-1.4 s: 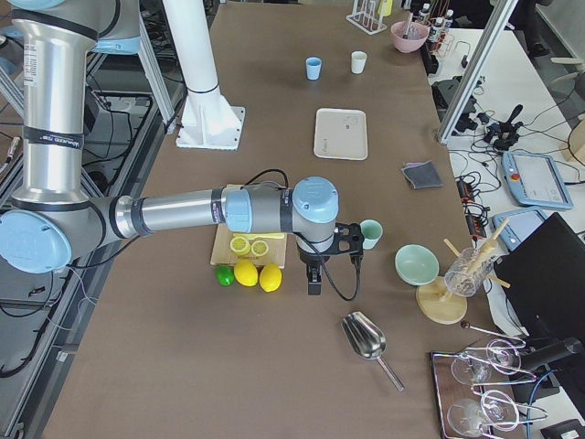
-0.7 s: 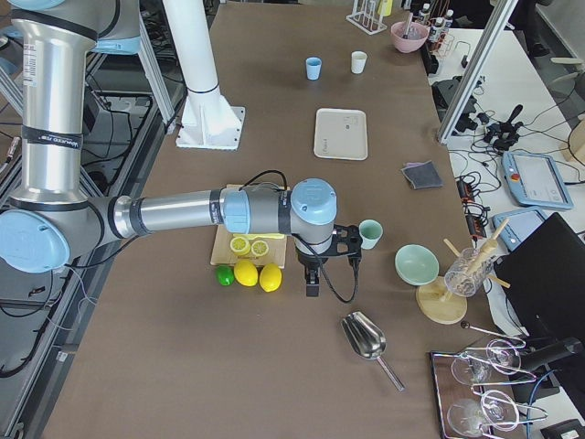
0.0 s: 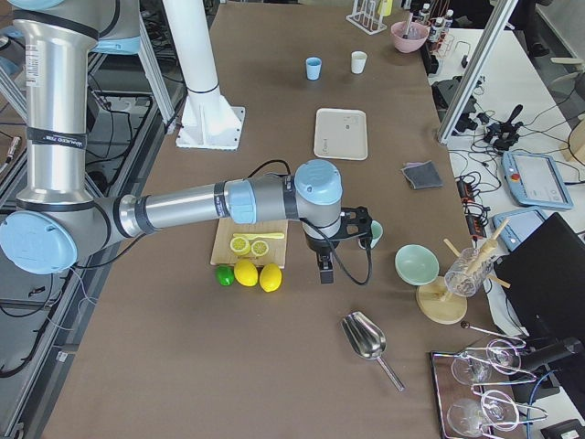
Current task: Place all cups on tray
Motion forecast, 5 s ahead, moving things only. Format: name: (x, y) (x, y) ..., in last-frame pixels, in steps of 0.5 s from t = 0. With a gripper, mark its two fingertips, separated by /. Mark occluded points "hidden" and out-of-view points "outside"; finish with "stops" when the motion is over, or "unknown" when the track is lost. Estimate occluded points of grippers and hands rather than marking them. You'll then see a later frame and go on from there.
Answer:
white cup: (358, 62) (358, 62) (358, 62) (358, 62) (358, 62) (358, 62) (358, 66) (356, 81) (354, 95) (354, 104) (355, 108)
robot's left gripper: outside outside outside (361, 7)/(359, 13) (364, 33)/(362, 39) (363, 44)/(360, 51) (359, 54)/(358, 57) (364, 58)/(364, 58) (359, 82)/(359, 83) (355, 101)/(355, 102) (353, 103)/(353, 106)
robot's right gripper: (328, 244)/(334, 275) (335, 248)/(344, 279) (347, 237)/(354, 268) (364, 196)/(365, 221) (363, 188)/(363, 211) (363, 188)/(363, 212) (363, 190)/(363, 214) stops

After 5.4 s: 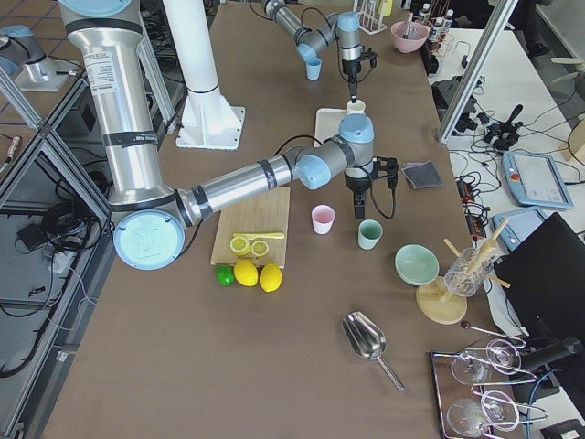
blue cup: (314, 69) (314, 69) (314, 69) (314, 69) (314, 69) (314, 69) (318, 77) (322, 85) (325, 94) (327, 105) (327, 110)
robot's left gripper: (355, 89)/(355, 98) (347, 63)/(345, 71) (330, 48)/(325, 57) (326, 47)/(320, 55) (323, 51)/(319, 58) (319, 58)/(315, 63) (317, 64)/(317, 64) (325, 72)/(325, 72) (329, 91)/(329, 92) (330, 102)/(330, 102) (336, 96)/(333, 101)

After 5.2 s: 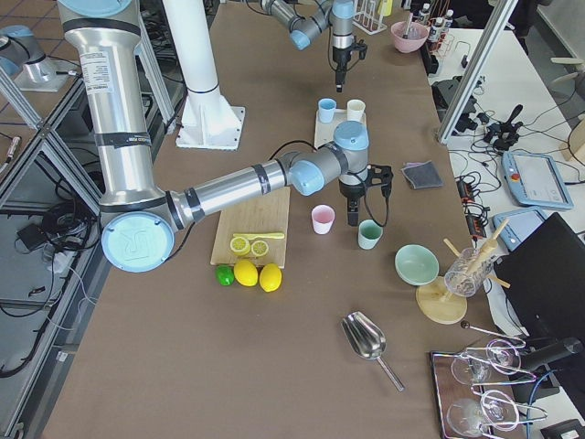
pink cup: (323, 219) (323, 219) (323, 218) (327, 208) (330, 197) (334, 185) (333, 161) (333, 142) stops
robot's left gripper: (343, 84)/(340, 91) (360, 44)/(355, 52) (363, 38)/(357, 47) (363, 38)/(357, 47) (362, 39)/(357, 48) (362, 39)/(356, 48) (362, 40)/(356, 49) (361, 41)/(355, 50) (360, 43)/(354, 52) stops
robot's right gripper: (355, 201)/(354, 224) (333, 208)/(330, 230) (323, 219)/(321, 239) (323, 228)/(322, 237) (327, 216)/(327, 217) (335, 179)/(334, 180) (333, 148)/(333, 149) (332, 139)/(330, 146) (351, 135)/(346, 151) (381, 181)/(384, 201) (375, 219)/(381, 241)

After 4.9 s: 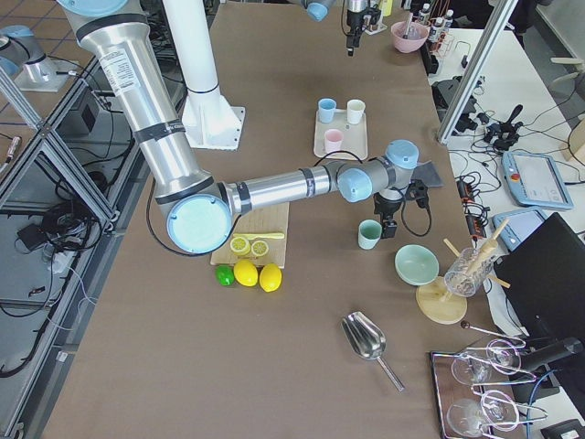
green cup: (370, 234) (370, 234) (370, 230) (367, 214) (361, 185) (355, 156) (353, 143) stops
robot's right gripper: (376, 215)/(383, 237) (369, 230)/(375, 252) (366, 236)/(369, 247) (370, 222)/(370, 223) (365, 178)/(365, 179) (353, 147)/(353, 147) (356, 141)/(354, 147) (372, 145)/(370, 161) (370, 204)/(374, 227) (316, 271)/(318, 301) (287, 290)/(285, 323)

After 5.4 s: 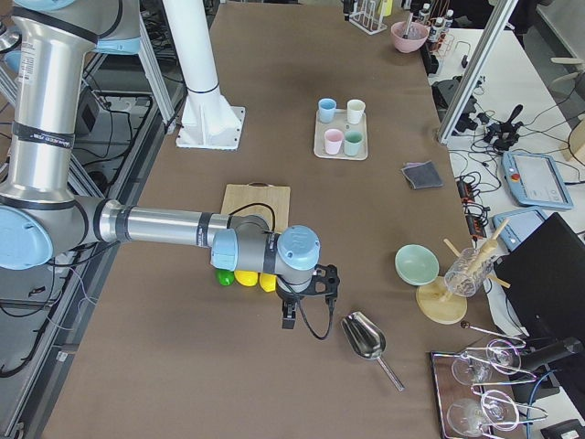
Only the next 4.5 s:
robot's left gripper: (353, 11)/(348, 20) outside outside stops

